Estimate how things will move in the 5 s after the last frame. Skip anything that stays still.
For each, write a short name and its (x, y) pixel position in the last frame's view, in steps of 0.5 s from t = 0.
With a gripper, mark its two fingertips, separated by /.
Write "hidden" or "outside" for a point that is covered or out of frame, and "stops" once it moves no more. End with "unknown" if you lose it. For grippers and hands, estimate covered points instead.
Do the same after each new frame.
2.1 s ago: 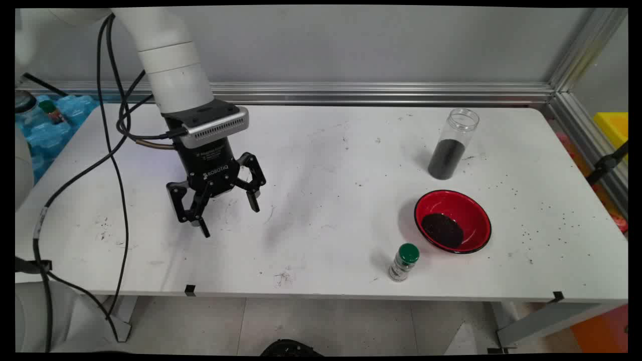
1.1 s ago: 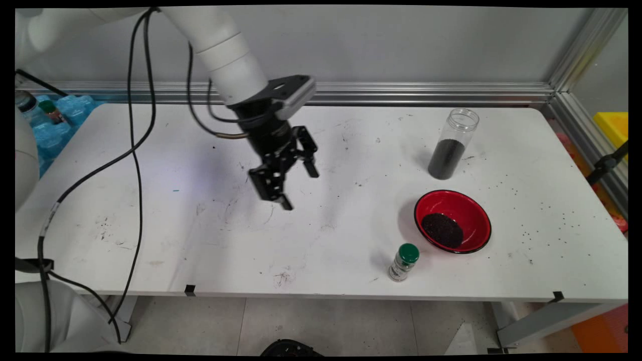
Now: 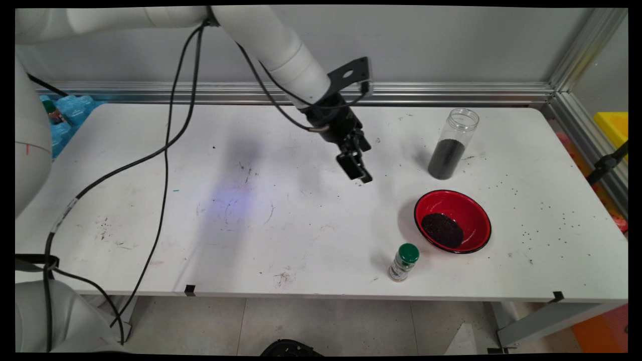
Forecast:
black two-finger gripper: (368, 182)/(367, 149) (391, 175)/(385, 144) (410, 171)/(401, 142) (426, 170)/(415, 143) (437, 171)/(425, 145) (443, 171)/(431, 146) (448, 171)/(435, 146) (454, 170)/(440, 146) (458, 169)/(445, 146) (458, 168)/(448, 151) (457, 168)/(449, 153)

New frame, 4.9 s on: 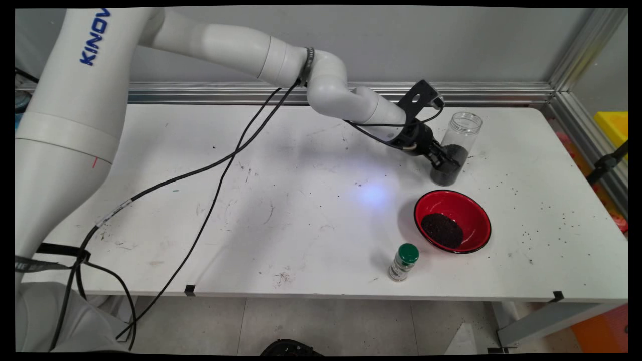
clear bottle of black grains: (456, 148) (462, 141) (468, 127) (475, 114) (483, 108) (494, 109) (500, 120) (498, 134) (495, 145) (493, 150) (492, 156)
black two-finger gripper: (456, 168)/(448, 154) (461, 162)/(453, 147) (467, 150)/(458, 134) (471, 138)/(464, 121) (477, 133)/(475, 113) (483, 133)/(486, 109) (485, 140)/(493, 112) (481, 147)/(499, 120) (479, 151)/(504, 127) (482, 151)/(509, 131) (483, 152)/(513, 135)

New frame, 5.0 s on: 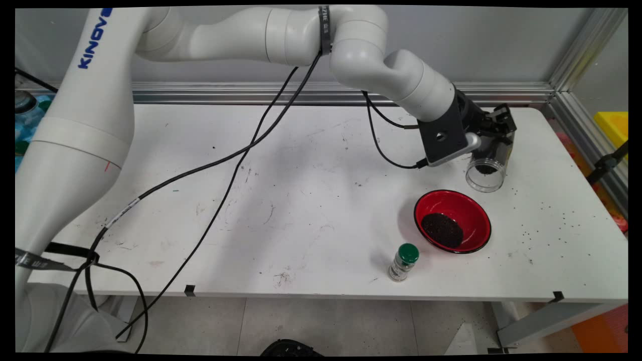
clear bottle of black grains: (492, 156) (492, 158) (496, 159) (498, 159) (499, 158) (500, 157) (500, 156) (504, 155) (509, 155) stops
black two-finger gripper: (483, 152)/(513, 135) (491, 153)/(515, 138) (502, 155)/(520, 142) (508, 155)/(523, 143) (511, 153)/(525, 142) (512, 152)/(525, 141) (513, 151)/(526, 140) (517, 152)/(529, 141) (522, 153)/(535, 142) (526, 153)/(539, 142) (528, 153)/(541, 142)

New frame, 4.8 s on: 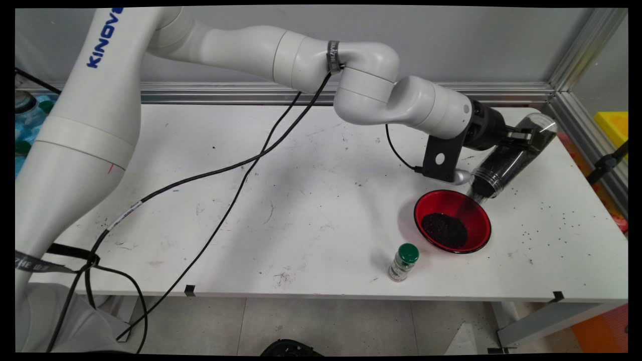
clear bottle of black grains: (514, 155) (514, 155) (514, 155) (513, 155) (512, 155) (508, 154) (503, 154) (499, 153) (495, 153) (491, 152) (488, 151)
black two-finger gripper: (528, 153)/(541, 142) (528, 153)/(541, 142) (528, 153)/(541, 142) (527, 153)/(540, 142) (526, 153)/(539, 142) (520, 152)/(535, 140) (513, 151)/(532, 137) (506, 149)/(528, 135) (494, 149)/(520, 133) (483, 149)/(513, 132) (474, 153)/(504, 131)

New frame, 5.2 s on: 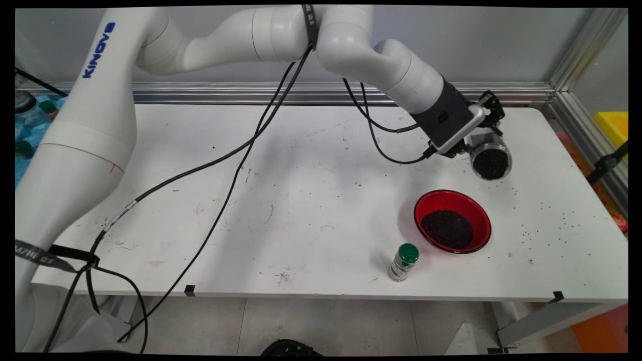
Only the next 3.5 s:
clear bottle of black grains: (487, 151) (484, 148) (484, 144) (485, 138) (483, 137) (476, 139) (469, 142) (464, 144)
black two-finger gripper: (470, 155)/(500, 131) (468, 160)/(488, 133) (469, 161)/(480, 134) (473, 159)/(477, 136) (475, 158)/(473, 138) (471, 160)/(467, 141) (466, 162)/(460, 144) (461, 164)/(455, 147)

